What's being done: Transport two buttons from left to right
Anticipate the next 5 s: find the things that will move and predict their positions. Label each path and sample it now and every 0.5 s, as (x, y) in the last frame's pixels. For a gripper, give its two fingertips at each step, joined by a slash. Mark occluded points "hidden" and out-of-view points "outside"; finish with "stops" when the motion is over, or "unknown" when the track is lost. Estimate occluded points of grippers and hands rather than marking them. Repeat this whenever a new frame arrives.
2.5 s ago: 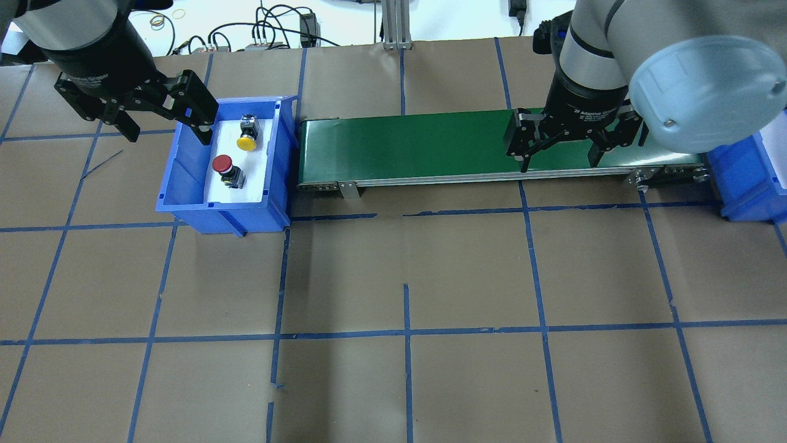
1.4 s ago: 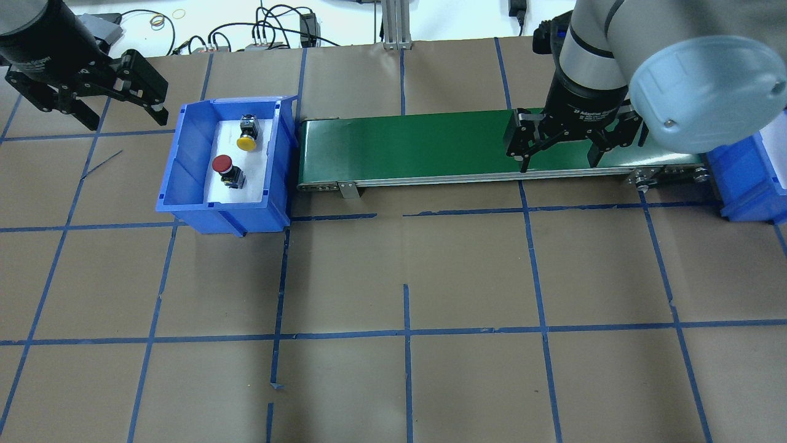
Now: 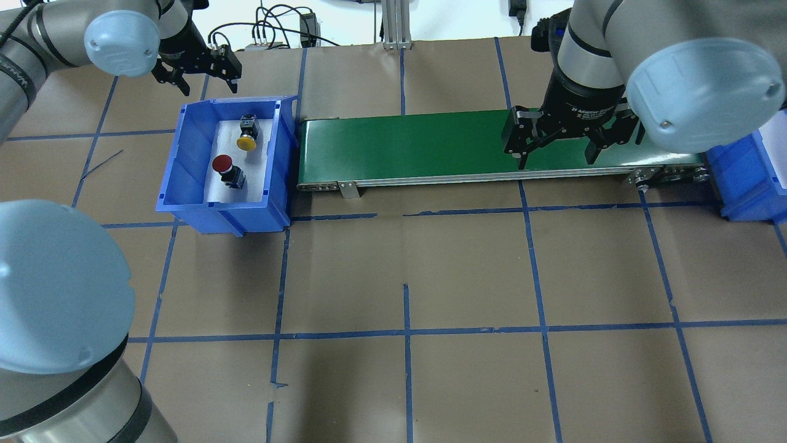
yellow push button: (248, 133) (248, 133) (248, 133) (248, 133) (248, 133) (243, 129) (237, 117) (260, 110) (283, 103) (305, 109) (326, 120)
robot's left gripper: (188, 91)/(232, 88) (201, 98)/(243, 95) (216, 107)/(254, 103) (223, 117)/(260, 113) (227, 124)/(261, 121) (239, 126)/(254, 124) (225, 108)/(239, 107) (216, 87)/(234, 87) (280, 91)/(298, 90) (311, 104)/(327, 102) (324, 111)/(339, 109)
robot's right gripper: (522, 164)/(585, 160) (523, 164)/(586, 159) (523, 163)/(586, 158) (523, 162)/(586, 158) (523, 162)/(587, 158) (524, 162)/(587, 157) (525, 163)/(588, 158) (525, 163)/(588, 158) (526, 163)/(589, 158) (525, 163)/(588, 158) (534, 138)/(597, 139)

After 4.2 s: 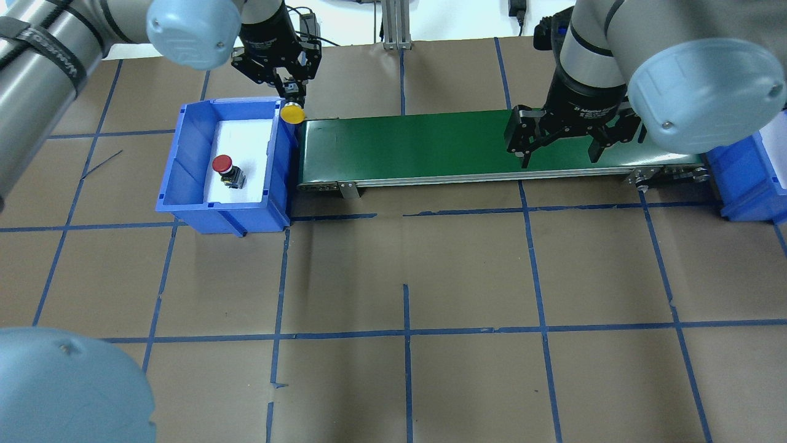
yellow push button: (291, 101) (312, 113) (333, 124) (348, 140) (355, 145) (360, 145) (367, 145) (374, 144) (380, 144) (385, 143) (391, 143)
robot's left gripper: (296, 95)/(313, 94) (315, 106)/(331, 104) (327, 116)/(342, 113) (339, 131)/(354, 128) (325, 127)/(365, 122) (268, 83)/(314, 79) (211, 98)/(256, 95) (207, 130)/(251, 127) (207, 149)/(250, 146) (201, 155)/(244, 154) (199, 159)/(241, 158)
robot's right gripper: (526, 163)/(589, 158) (526, 158)/(589, 154) (535, 140)/(598, 141) stops

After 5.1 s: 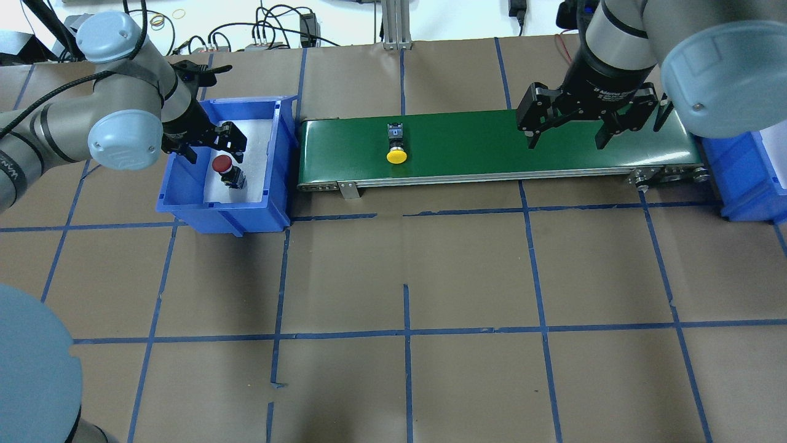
yellow push button: (396, 143) (402, 143) (410, 143) (416, 142) (423, 142) (429, 141) (435, 141) (441, 141) (449, 140) (453, 140) (461, 140)
red push button: (228, 171) (228, 171) (227, 170) (219, 151) (210, 131) (202, 112) (244, 103) (286, 102) (319, 114) (328, 119) (335, 126)
robot's left gripper: (197, 159)/(240, 158) (197, 160)/(240, 157) (202, 165)/(241, 162) (215, 169)/(234, 167) (206, 148)/(225, 146) (187, 110)/(210, 109) (228, 92)/(252, 90) (284, 102)/(306, 99) (310, 114)/(330, 111) (321, 119)/(340, 116) (322, 121)/(342, 118)

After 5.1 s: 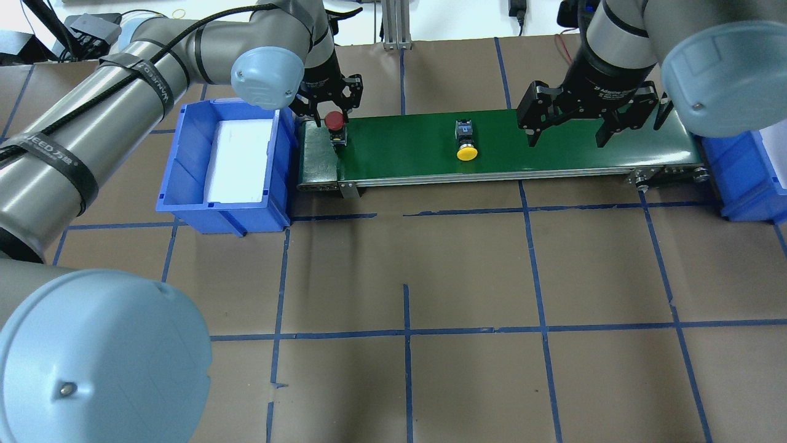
yellow push button: (465, 140) (471, 139) (477, 139) (484, 139) (489, 139) (497, 138) (503, 138) (512, 138) (518, 138) (526, 137) (534, 137)
red push button: (337, 129) (344, 128) (350, 128) (355, 128) (360, 128) (367, 127) (374, 127) (383, 127) (388, 127) (396, 126) (403, 126)
robot's left gripper: (321, 122)/(343, 118) (309, 117)/(352, 110) (286, 100)/(334, 93) (226, 96)/(278, 91) (175, 97)/(230, 99) (150, 97)/(209, 101) (136, 110)/(199, 114) (146, 115)/(209, 117) (163, 123)/(227, 118) stops
robot's right gripper: (533, 141)/(596, 142) (533, 141)/(596, 142) (538, 136)/(601, 137) (580, 94)/(642, 96) (600, 79)/(654, 78) (584, 101)/(631, 97) (583, 110)/(628, 105) (584, 98)/(629, 94) stops

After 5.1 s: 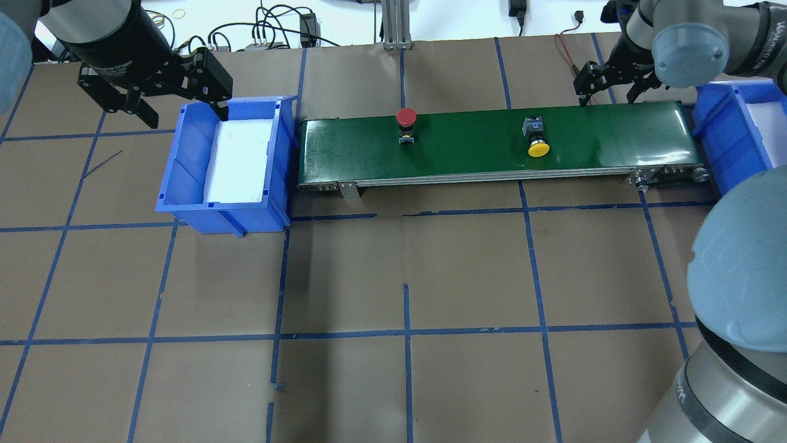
yellow push button: (536, 137) (543, 136) (550, 136) (557, 135) (564, 135) (571, 134) (578, 134) (624, 118) (730, 90) (774, 124) (777, 140)
red push button: (406, 126) (413, 126) (420, 126) (427, 125) (434, 124) (441, 124) (447, 124) (453, 123) (461, 123) (469, 122) (475, 122)
robot's right gripper: (584, 103)/(628, 99) (584, 104)/(628, 102) (582, 105)/(626, 103) (573, 103)/(617, 101) (559, 110)/(603, 107) (554, 128)/(596, 124) (565, 137)/(587, 135) (607, 101)/(623, 99) (733, 83)/(751, 82) (783, 120)/outside (766, 141)/(781, 139)

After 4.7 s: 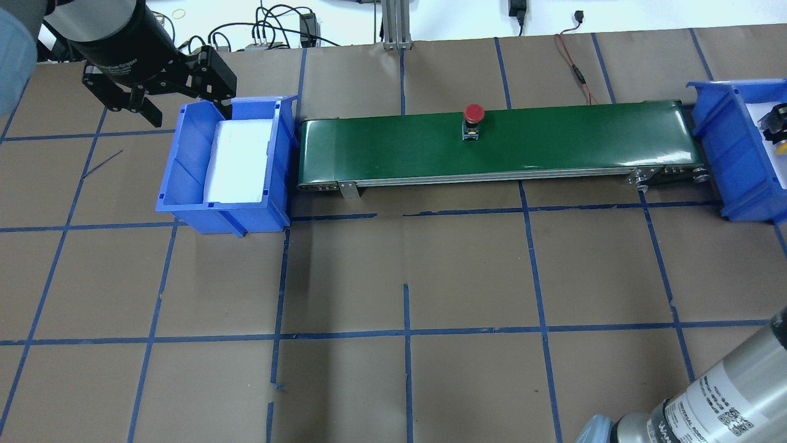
red push button: (472, 122) (478, 122) (482, 122) (491, 121) (497, 121) (504, 121) (511, 120) (517, 119) (523, 119) (529, 119) (536, 119)
robot's right gripper: (772, 134)/outside (767, 143)/(782, 140) (771, 132)/outside (773, 94)/outside (685, 81)/(732, 67) (637, 86)/(681, 74) (627, 92)/(670, 81) (622, 96)/(664, 85) (619, 103)/(659, 90) (621, 110)/(655, 90) (628, 113)/(651, 85)

